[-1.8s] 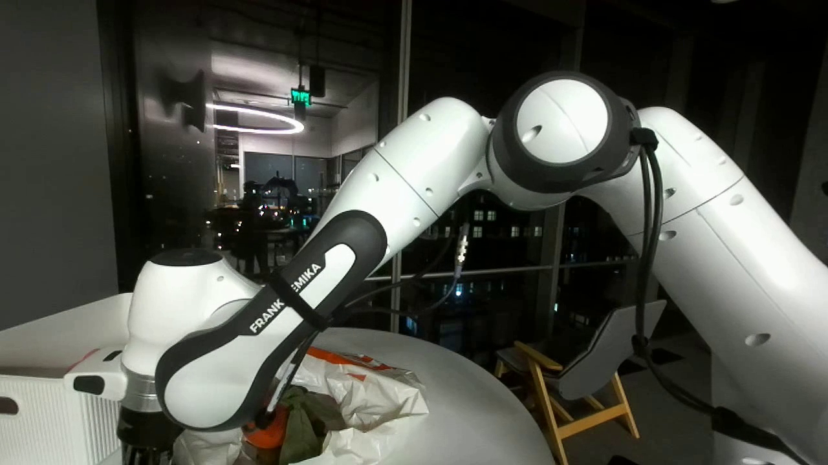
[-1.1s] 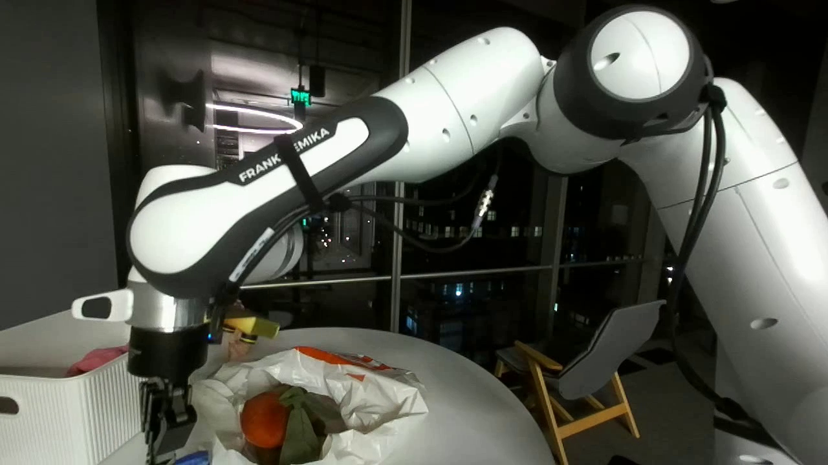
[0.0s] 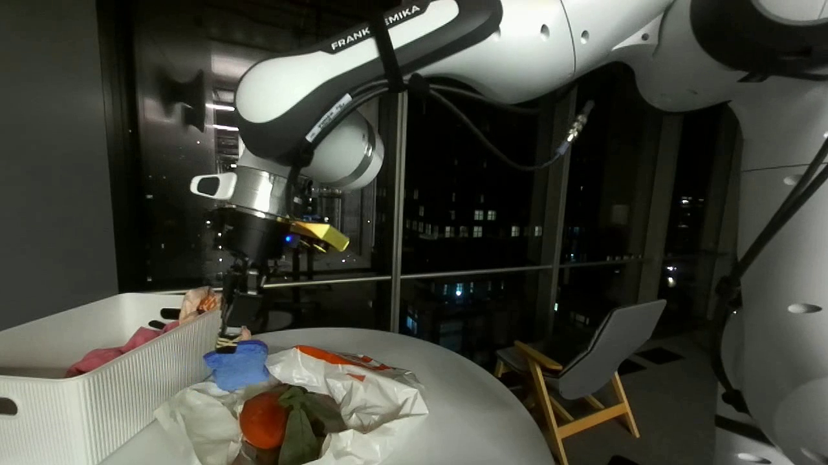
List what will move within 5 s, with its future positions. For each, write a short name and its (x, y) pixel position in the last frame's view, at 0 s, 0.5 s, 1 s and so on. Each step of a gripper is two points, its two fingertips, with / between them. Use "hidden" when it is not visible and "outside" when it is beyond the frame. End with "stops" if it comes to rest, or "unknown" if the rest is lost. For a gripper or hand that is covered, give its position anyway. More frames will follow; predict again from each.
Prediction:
blue sponge: (238, 366) (270, 394) hidden hidden hidden hidden hidden hidden hidden hidden hidden
orange ball: (265, 421) (270, 421) (272, 417) (274, 411) stops
gripper: (226, 349)/(227, 351) (266, 389)/(267, 391) (281, 398)/(282, 400) (284, 384)/(291, 401) (279, 361)/(293, 388) (277, 366)/(291, 397) (304, 450)/outside outside outside outside outside

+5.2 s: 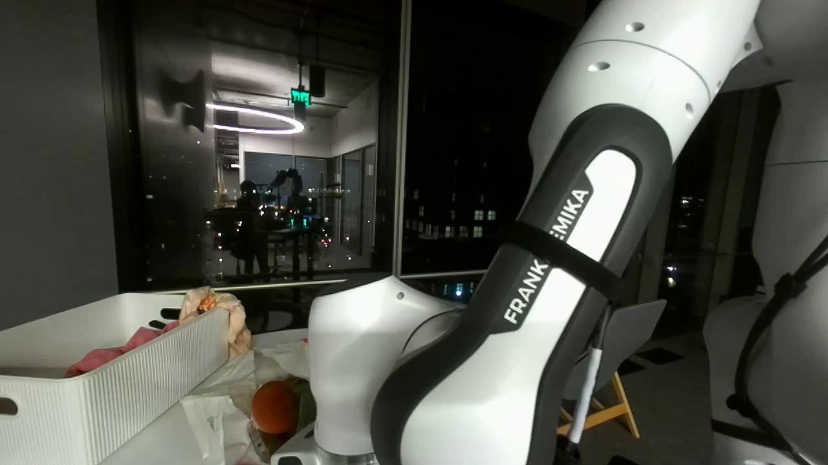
dark rectangular block: hidden hidden hidden hidden hidden (282, 447) (268, 453) (256, 460) (260, 459) (264, 459) (278, 442)
gripper: outside outside outside outside outside (329, 423)/(326, 459) (291, 462)/outside (278, 447)/outside (283, 435)/outside (293, 441)/outside (314, 417)/(310, 455)

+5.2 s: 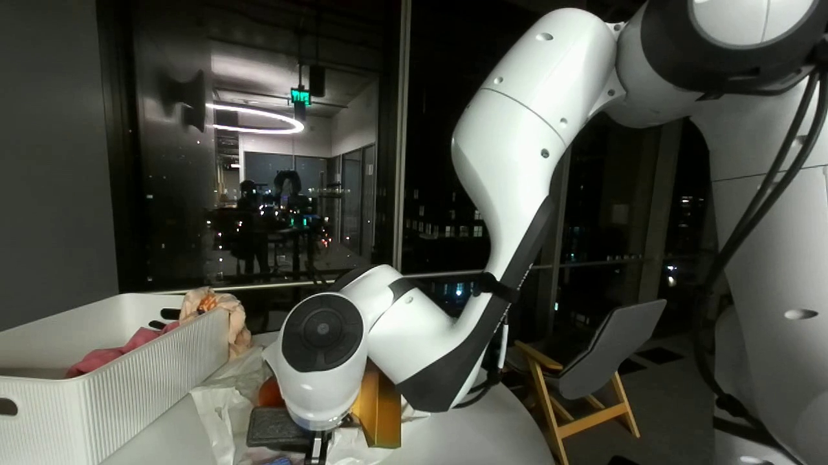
dark rectangular block: (287, 430) (283, 448) (283, 448) (283, 448) (283, 448) (283, 448) (283, 448) (281, 450) (278, 453) (273, 457) (266, 460)
orange ball: (282, 399) (283, 399) (283, 399) (283, 399) (283, 399) (283, 399) (283, 399) (283, 399) (283, 402) (282, 411) (280, 416)
gripper: (322, 409)/(318, 445) (336, 403)/(326, 460) (318, 381)/(312, 440) (333, 415)/outside (360, 437)/outside (347, 430)/outside (335, 434)/outside (322, 435)/outside (335, 456)/outside outside outside

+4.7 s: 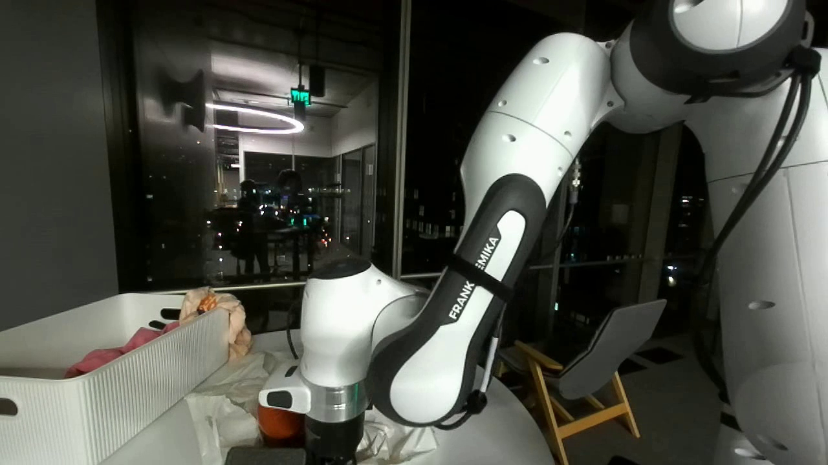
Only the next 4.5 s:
white and orange plastic bag: (312, 413) (318, 415) (323, 423) (353, 434) (396, 436) (364, 438) (336, 440) stops
orange ball: (281, 416) (280, 416) (284, 422) (299, 444) (312, 462) (295, 461) (279, 460) stops
green cloth: hidden hidden hidden (329, 433) hidden hidden (322, 453) stops
gripper: outside outside outside (384, 440)/(395, 439) (381, 427)/(395, 426) (345, 455)/(355, 458) (336, 443)/(341, 449) (356, 461)/outside outside (350, 426)/outside

